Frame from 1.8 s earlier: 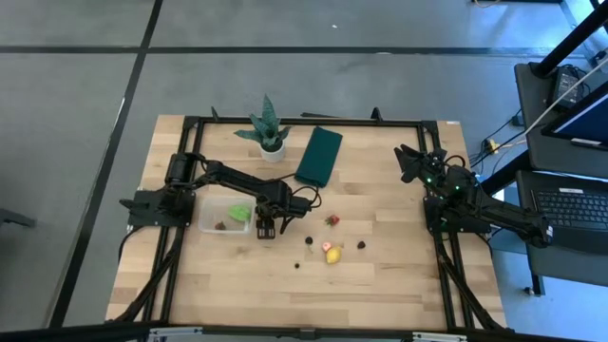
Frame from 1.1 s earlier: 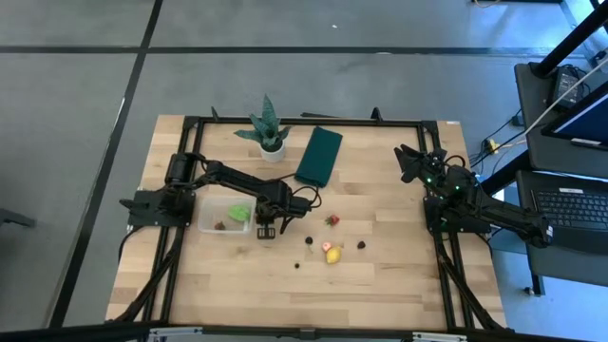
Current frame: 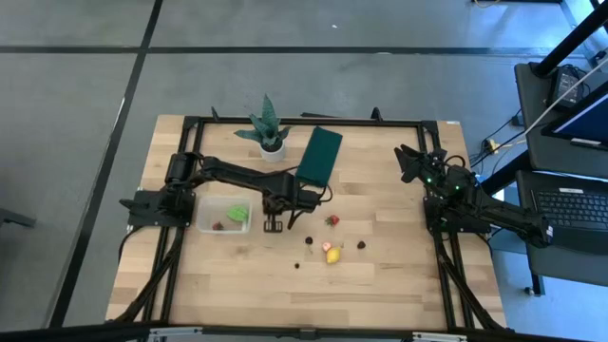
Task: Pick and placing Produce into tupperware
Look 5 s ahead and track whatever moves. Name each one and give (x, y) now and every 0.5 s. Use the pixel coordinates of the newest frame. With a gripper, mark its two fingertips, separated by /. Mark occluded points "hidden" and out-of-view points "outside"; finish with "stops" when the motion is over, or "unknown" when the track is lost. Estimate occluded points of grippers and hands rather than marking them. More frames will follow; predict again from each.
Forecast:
robot's left gripper: (269, 208)/(269, 208) (271, 200)/(271, 200) (252, 191)/(252, 191) (234, 194)/(234, 194) (237, 209)/(237, 209) (235, 212)/(235, 212) (232, 212)/(235, 215) (233, 209)/(238, 216) (252, 193)/(254, 201) (254, 179)/(256, 188) (254, 178)/(256, 188)
robot's right gripper: (395, 149)/(401, 146) (395, 149)/(401, 145) (395, 150)/(400, 146) (394, 150)/(400, 146) (394, 150)/(399, 147) (394, 151)/(399, 147) (394, 151)/(399, 147) (394, 151)/(399, 147) (394, 151)/(398, 146) (404, 152)/(407, 139) (375, 164)/(375, 149)

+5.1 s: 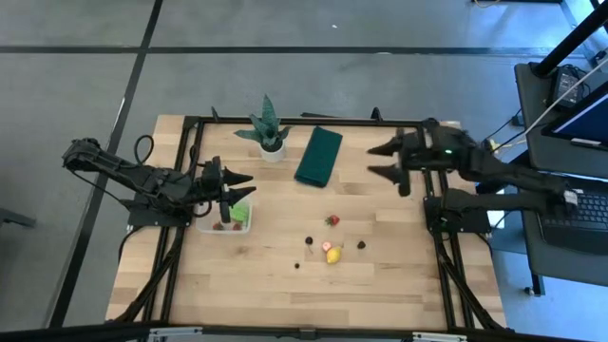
robot's right gripper: (367, 171)/(366, 155) (340, 199)/(339, 181) (335, 222)/(332, 205) (335, 229)/(332, 213) (335, 229)/(332, 214) (335, 230)/(333, 215) (335, 229)/(333, 217) (334, 225)/(334, 220) (334, 224)/(334, 221) (334, 225)/(334, 220) (330, 230)/(328, 216)

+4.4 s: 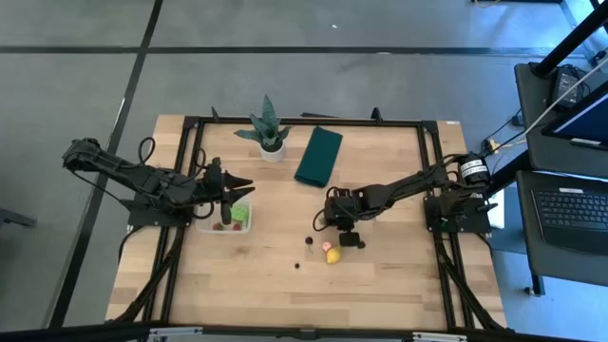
strawberry with green top: hidden hidden hidden hidden hidden hidden hidden hidden (270, 201) (244, 205) (231, 214)
robot's left gripper: (254, 183)/(255, 188) (254, 183)/(255, 187) (254, 184)/(255, 187) (254, 185)/(254, 186) (254, 185)/(254, 185) (254, 184)/(254, 186) (254, 184)/(255, 187) (254, 183)/(255, 188) (244, 176)/(244, 182) (237, 179)/(236, 186) (237, 181)/(237, 185)
robot's right gripper: (334, 224)/(334, 221) (331, 229)/(330, 216) (329, 230)/(327, 215) (328, 230)/(326, 215) (328, 230)/(327, 215) (328, 229)/(327, 216) (328, 227)/(327, 218) (323, 226)/(322, 217) (282, 212)/(282, 202) (245, 212)/(245, 202) (233, 223)/(233, 213)

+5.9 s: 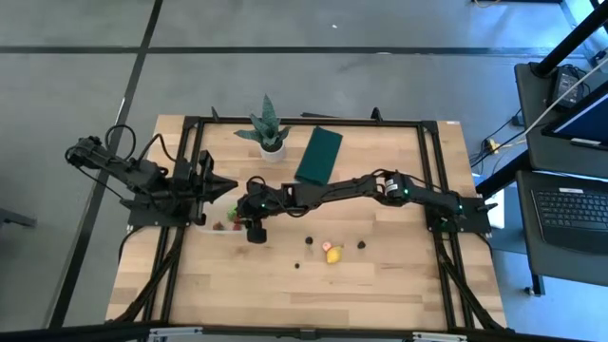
dark cherry with stem: (309, 241) (309, 241) hidden hidden hidden hidden hidden hidden hidden hidden (241, 212)
robot's left gripper: (238, 184)/(238, 184) (238, 183)/(238, 185) (240, 185)/(239, 189) (241, 191)/(240, 196) stops
robot's right gripper: (236, 223)/(235, 211) (244, 221)/(242, 203) (291, 243)/(286, 227) (310, 252)/(304, 236) (313, 246)/(305, 234) (312, 246)/(304, 235) (313, 247)/(305, 237) (312, 244)/(308, 238) (302, 238)/(298, 232) (250, 220)/(248, 211) (239, 216)/(238, 208)

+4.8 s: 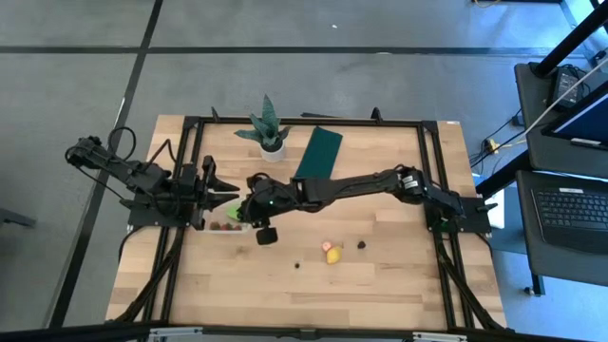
robot's right gripper: (240, 220)/(238, 211) (239, 213)/(239, 205) (238, 214)/(239, 206) (238, 215)/(238, 206) (239, 216)/(239, 207) (239, 216)/(239, 207) (239, 216)/(239, 207) (238, 219)/(239, 203) (274, 239)/(270, 222) (300, 265)/(293, 249) (299, 272)/(292, 255)

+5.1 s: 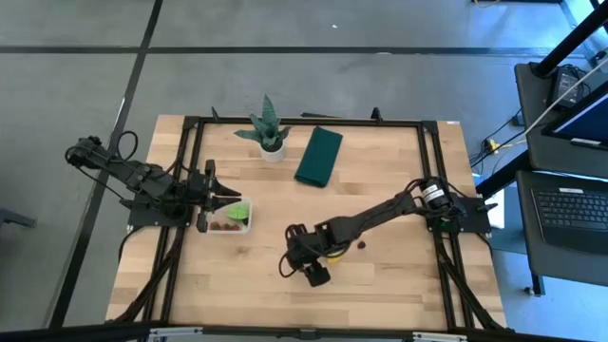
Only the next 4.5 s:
robot's right gripper: (299, 272)/(293, 256) (297, 273)/(291, 258) (298, 271)/(294, 261) (299, 268)/(297, 263) (295, 264)/(293, 261) (251, 231)/(250, 227) (240, 222)/(240, 218) (240, 221)/(240, 217) (240, 224)/(240, 215) (283, 230)/(280, 217)

